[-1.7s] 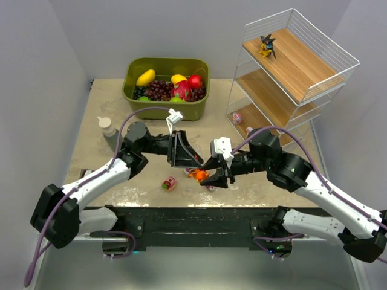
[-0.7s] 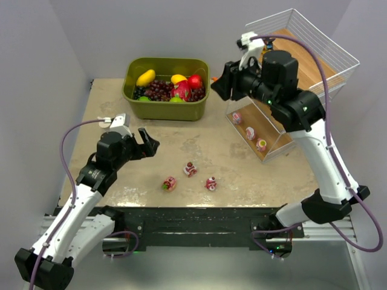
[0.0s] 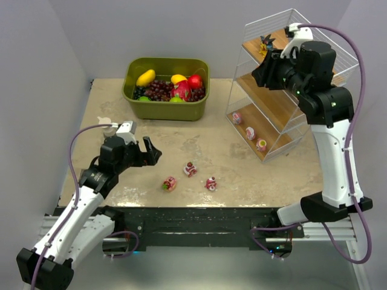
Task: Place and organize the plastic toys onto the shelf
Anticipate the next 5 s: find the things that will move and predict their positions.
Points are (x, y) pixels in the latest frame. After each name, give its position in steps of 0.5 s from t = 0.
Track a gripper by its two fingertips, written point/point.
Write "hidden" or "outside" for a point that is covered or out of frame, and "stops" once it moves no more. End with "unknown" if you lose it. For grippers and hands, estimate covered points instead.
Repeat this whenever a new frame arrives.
right gripper: (252, 74)/(264, 63) (262, 69)/(272, 59) (270, 67)/(280, 57) (278, 66)/(288, 57) (280, 64)/(291, 56) (282, 64)/(292, 56) (283, 64)/(292, 56) (282, 64)/(292, 56) (280, 63)/(291, 55) (280, 63)/(293, 53) (280, 59)/(298, 47)

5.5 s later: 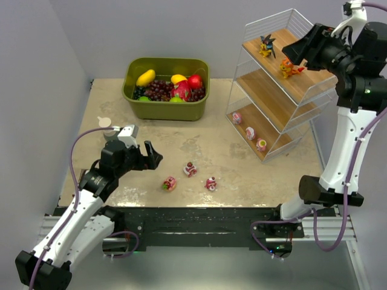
left gripper: (163, 157)/(148, 141) (163, 157)/(147, 141) (162, 156)/(147, 141) (162, 156)/(146, 141) (162, 156)/(146, 141) (162, 156)/(146, 141) (161, 156)/(146, 141) (161, 156)/(146, 141) (161, 156)/(146, 141) (173, 164)/(157, 150) (194, 179)/(180, 166)
right gripper: (282, 51)/(303, 39) (272, 105)/(289, 83) (266, 121)/(274, 98) (235, 110)/(238, 94) (210, 132)/(211, 119) (211, 171)/(208, 158) (211, 189)/(205, 179) (210, 190)/(203, 180) (213, 187)/(207, 180) (216, 183)/(209, 177) (219, 182)/(211, 177)

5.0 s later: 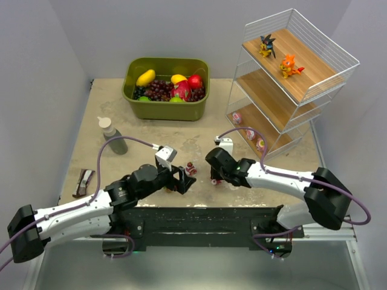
left gripper: (196, 180)/(182, 167) (201, 182)/(188, 174) (211, 186)/(201, 178) (220, 186)/(211, 178) (224, 184)/(215, 176) (223, 182)/(215, 175) (222, 181)/(215, 175) (233, 173)/(225, 166) (258, 148)/(251, 141) (274, 124)/(267, 118) (276, 119)/(268, 113)
right gripper: (220, 182)/(212, 177) (219, 178)/(211, 171) (219, 166)/(213, 154) (223, 164)/(216, 149) (228, 166)/(218, 150) (229, 167)/(220, 150) (231, 167)/(221, 150) (240, 158)/(237, 142) (252, 136)/(268, 127) (252, 143)/(268, 132) (260, 151)/(274, 137)

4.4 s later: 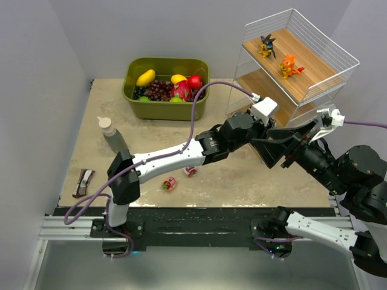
left gripper: (274, 126)/(267, 119) (275, 121)/(268, 114) (279, 117)/(272, 110) (285, 117)/(278, 110) (286, 117)/(278, 109) (287, 117)/(278, 110) (288, 117)/(277, 108) (288, 118)/(268, 99) (261, 122)/(236, 101) (215, 139)/(187, 130) (193, 156)/(165, 155)
right gripper: (250, 141)/(267, 131) (258, 149)/(272, 136) (264, 155)/(277, 140) (267, 160)/(279, 143) (271, 162)/(281, 143) (270, 162)/(281, 143) (269, 162)/(280, 143) (268, 160)/(279, 143) (259, 155)/(274, 140) (248, 156)/(264, 143) (239, 160)/(257, 149)

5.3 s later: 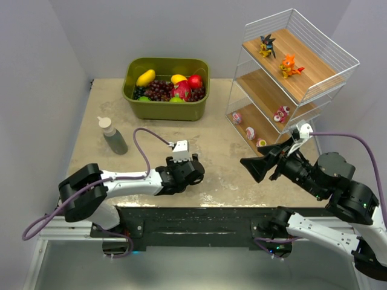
left gripper: (197, 156)/(171, 158) (198, 158)/(177, 161) (199, 159)/(184, 164) (198, 159)/(186, 162) (199, 156)/(188, 158) (210, 143)/(199, 142) (238, 113)/(229, 108) (256, 99)/(247, 93) (264, 96)/(255, 89) (266, 98)/(258, 91) (268, 98)/(259, 91)
right gripper: (240, 160)/(258, 149) (242, 161)/(259, 149) (244, 161)/(261, 149) (246, 163)/(263, 150) (247, 164)/(265, 150) (250, 162)/(268, 149) (257, 158)/(275, 145) (260, 157)/(278, 144) stops

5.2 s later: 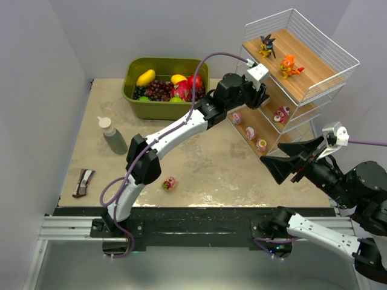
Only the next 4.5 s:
left gripper: (268, 98)/(259, 91) (269, 97)/(259, 90) (272, 98)/(259, 89) (274, 98)/(256, 86) (273, 100)/(252, 83) (259, 103)/(237, 88) (213, 125)/(188, 118) (178, 160)/(154, 157) (174, 181)/(159, 175) (174, 183)/(162, 178)
right gripper: (260, 158)/(278, 144) (259, 158)/(277, 145) (261, 158)/(279, 146) (261, 158)/(279, 146) (260, 159)/(278, 146) (259, 159)/(276, 147) (251, 162)/(268, 149) (242, 164)/(259, 151) stops

